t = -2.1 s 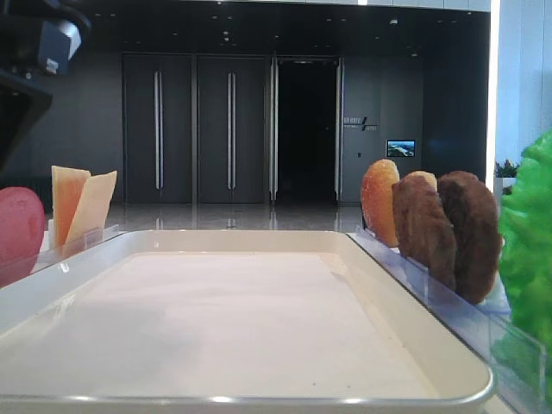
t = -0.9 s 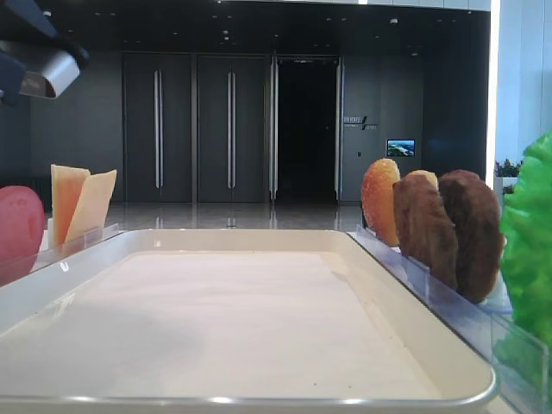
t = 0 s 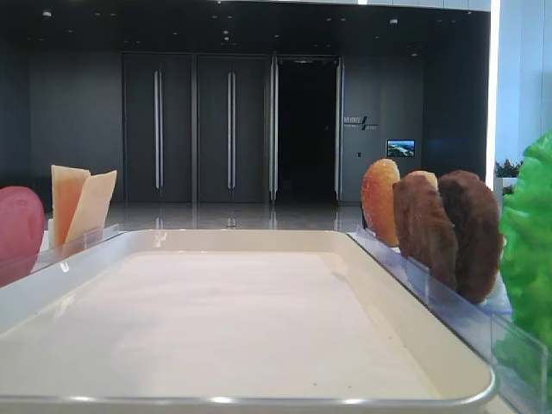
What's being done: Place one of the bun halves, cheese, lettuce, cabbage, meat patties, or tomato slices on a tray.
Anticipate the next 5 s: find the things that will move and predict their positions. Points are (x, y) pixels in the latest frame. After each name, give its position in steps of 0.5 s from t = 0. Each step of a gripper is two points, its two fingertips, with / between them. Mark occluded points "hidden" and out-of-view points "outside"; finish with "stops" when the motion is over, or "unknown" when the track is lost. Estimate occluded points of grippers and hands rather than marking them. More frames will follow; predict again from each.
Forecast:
bottom bun half: hidden (40, 129) (168, 232) (209, 260) (231, 275) (215, 287) (191, 318) (184, 333) stops
robot's left gripper: outside (14, 114)/(39, 108) (155, 221)/(177, 213) (206, 251)/(228, 240) (214, 266)/(236, 255) (160, 292)/(221, 265) (78, 291)/(174, 264) outside/(90, 197) outside/(8, 167) outside outside

